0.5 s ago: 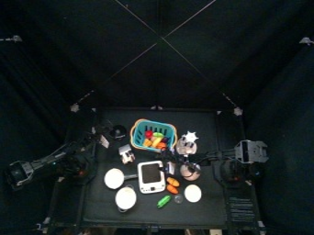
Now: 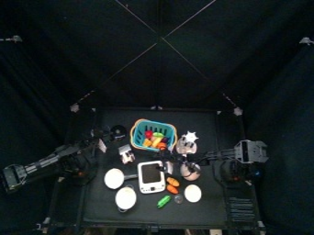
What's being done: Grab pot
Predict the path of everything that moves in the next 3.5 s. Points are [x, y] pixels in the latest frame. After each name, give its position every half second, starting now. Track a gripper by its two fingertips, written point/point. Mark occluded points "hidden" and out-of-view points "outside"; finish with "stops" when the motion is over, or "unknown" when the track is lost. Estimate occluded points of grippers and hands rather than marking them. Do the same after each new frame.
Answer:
robot's left gripper: [114, 131]/[120, 138] [117, 154]/[118, 164] [117, 171]/[115, 181] [124, 179]/[121, 189] [126, 180]/[124, 191] [126, 183]/[124, 193] [128, 183]/[127, 193] [128, 184]/[127, 192]
robot's right gripper: [155, 168]/[155, 157] [149, 181]/[149, 170] stops

